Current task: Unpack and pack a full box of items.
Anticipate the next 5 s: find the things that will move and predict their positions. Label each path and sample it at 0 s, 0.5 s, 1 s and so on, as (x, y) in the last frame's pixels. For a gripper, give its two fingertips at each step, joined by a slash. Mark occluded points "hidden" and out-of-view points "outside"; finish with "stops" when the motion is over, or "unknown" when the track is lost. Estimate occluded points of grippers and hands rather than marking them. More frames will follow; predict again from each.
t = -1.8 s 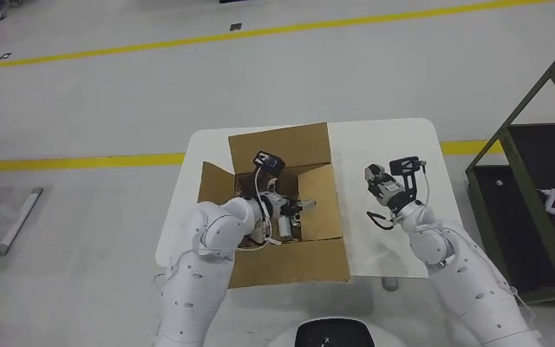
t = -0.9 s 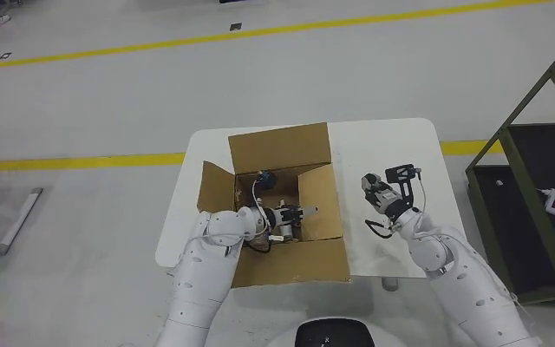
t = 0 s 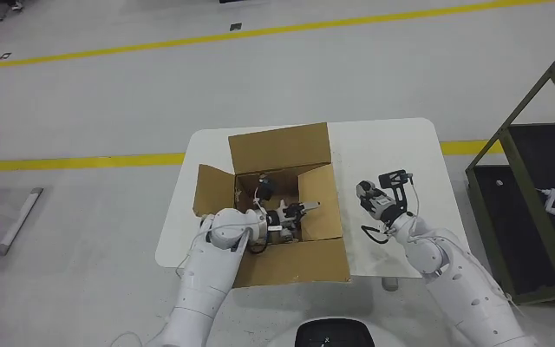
cardboard box: (283, 206) (287, 207) (287, 207) (287, 207) (287, 207) (292, 207) stops
clear plastic water bottle: (258, 226) (265, 226) hidden hidden hidden hidden (272, 223) (268, 223) stops
robot's left gripper: (299, 222)/(319, 202) (312, 213)/(325, 191) (347, 209)/(365, 193) (358, 217)/(380, 201) (354, 218)/(376, 202) (330, 208)/(352, 197) (324, 208)/(346, 198) (324, 208)/(346, 197) (278, 203)/(313, 196) (260, 212)/(301, 211) (260, 212)/(301, 211)
robot's right gripper: (356, 186)/(357, 186) (363, 176)/(370, 175) (386, 155)/(402, 171) (383, 151)/(402, 159) (369, 177)/(370, 178) (380, 178)/(380, 178) (377, 187)/(377, 187) (380, 168)/(401, 182) (378, 165)/(404, 177) (381, 163)/(399, 172) (385, 162)/(390, 165)

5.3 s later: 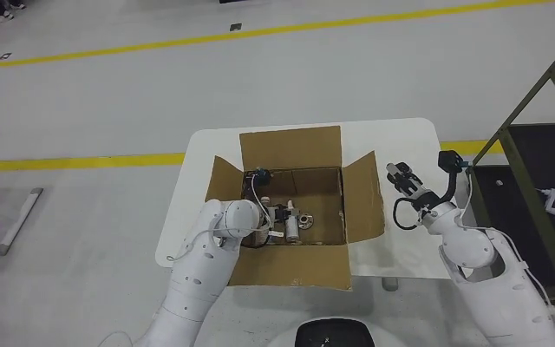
cardboard box: (293, 207) (293, 207) (293, 207) (293, 207) (293, 207) (293, 207) (293, 207) (292, 205) (297, 200) (310, 193) (318, 192)
clear plastic water bottle: (264, 223) (264, 223) (267, 222) (270, 222) (271, 222) (271, 222) (271, 222) (273, 216) (278, 202) (280, 184) (273, 178)
small white spray bottle: (291, 222) (291, 222) (291, 222) (291, 222) (291, 222) (291, 222) (291, 222) (291, 221) (296, 215) (305, 207) (311, 206)
round metal flange: (305, 221) (305, 221) (305, 221) (305, 221) (305, 221) (305, 221) (305, 221) (305, 220) (310, 215) (319, 209) (325, 209)
robot's left gripper: (259, 213)/(300, 212) (251, 216)/(292, 220) (249, 213)/(288, 222) (253, 216)/(285, 225) (254, 217)/(284, 225) (250, 215)/(284, 224) (257, 221)/(277, 226) (260, 214)/(280, 219) (265, 199)/(287, 203) (274, 182)/(296, 186) (257, 174)/(282, 177)
robot's right gripper: (386, 164)/(392, 168) (383, 165)/(390, 169) (384, 164)/(391, 169) (383, 165)/(390, 169) (385, 164)/(392, 168) (382, 165)/(389, 169) (385, 158)/(391, 164) (362, 174)/(369, 180) (377, 172)/(377, 172) (388, 169)/(389, 169) (399, 166)/(402, 168)

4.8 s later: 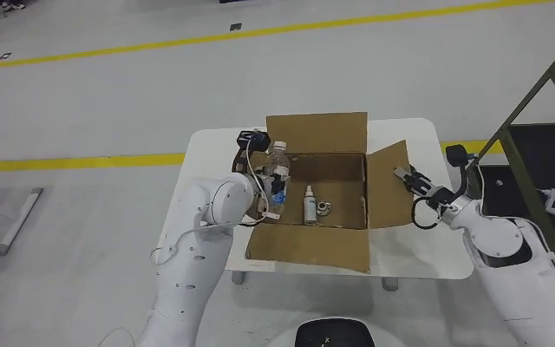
clear plastic water bottle: (277, 179) (267, 178) (264, 176) (232, 179) (207, 184) (210, 198) (214, 212) (217, 220) (221, 227) (224, 232) (224, 234)
robot's left gripper: (266, 176)/(290, 179) (256, 175)/(280, 178) (253, 173)/(277, 176) (221, 168)/(246, 170) (196, 184)/(222, 185) (199, 195)/(225, 197) (203, 203)/(226, 209) (213, 215)/(235, 223) (216, 223)/(236, 229) (213, 227)/(233, 230) (201, 218)/(243, 224)
robot's right gripper: (394, 169)/(394, 169) (385, 167)/(400, 175) (376, 176)/(393, 187) (394, 166)/(394, 166) (392, 158)/(392, 158) (392, 159)/(392, 159) (397, 158)/(397, 158) (394, 155)/(402, 154) (421, 133)/(450, 135) (423, 136)/(452, 137) (414, 133)/(444, 127)

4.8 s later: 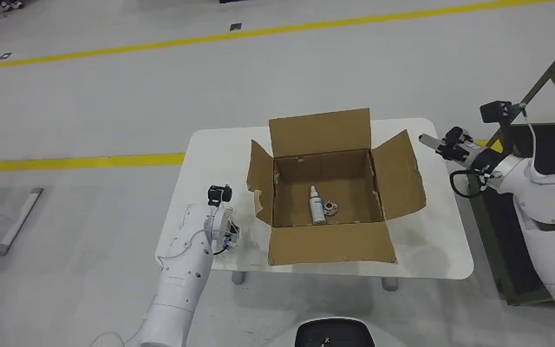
robot's left gripper: (207, 226)/(240, 231) (195, 209)/(239, 215) (182, 204)/(229, 213) stops
robot's right gripper: (419, 138)/(450, 136) (371, 150)/(401, 134) (348, 169)/(355, 165) (334, 173)/(335, 173) (319, 187)/(319, 187) (319, 187)/(319, 187) (322, 190)/(322, 190) (317, 195)/(317, 194) (305, 203)/(326, 198) (302, 214)/(325, 208) (301, 218)/(323, 213)

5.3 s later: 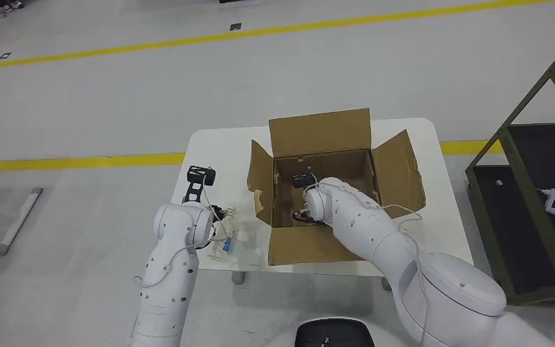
cardboard box: (325, 188) (323, 182) (321, 180) (321, 180) (321, 180) (321, 180) (321, 180) (320, 180) (315, 179) stops
small white spray bottle: hidden (299, 173) (310, 147) (330, 150) (354, 154) (390, 162) (426, 170) (452, 179) (437, 195) (421, 211) (410, 224)
robot's left gripper: (182, 204)/(229, 213) (182, 204)/(229, 213) (182, 204)/(229, 213) (185, 199)/(232, 208) (198, 173)/(247, 181) (226, 173)/(273, 185) (230, 182)/(272, 186) (253, 187)/(253, 187) (252, 196)/(252, 196) (231, 194)/(271, 193) (226, 191)/(273, 191)
robot's right gripper: (307, 215)/(316, 213) (294, 178)/(303, 177) (304, 153)/(313, 153) (339, 157)/(347, 157) (342, 159)/(350, 159) (416, 135)/(423, 138) (458, 163)/(466, 168) (443, 180)/(452, 184) (428, 194)/(438, 195) (416, 217)/(427, 217) (399, 230)/(420, 229)

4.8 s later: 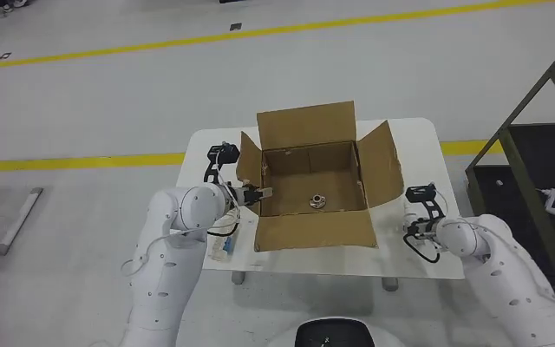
cardboard box: (312, 179) (312, 179) (312, 179) (312, 179) (316, 182) (319, 185) (319, 188) stops
robot's left gripper: (228, 192)/(274, 192) (225, 188)/(271, 188) (219, 186)/(265, 183) (222, 189)/(265, 187) (249, 188)/(251, 188) (251, 194)/(251, 194) (234, 190)/(266, 193) (207, 177)/(256, 178) (194, 173)/(243, 171) stops
robot's right gripper: (407, 229)/(417, 228) (392, 223)/(435, 222) (405, 161)/(428, 179) (381, 173)/(392, 185) (385, 181)/(385, 182) (398, 190)/(398, 190) (397, 179)/(414, 191) (383, 144)/(420, 149) (342, 191)/(343, 191) (341, 196)/(342, 195) (323, 197)/(324, 197)

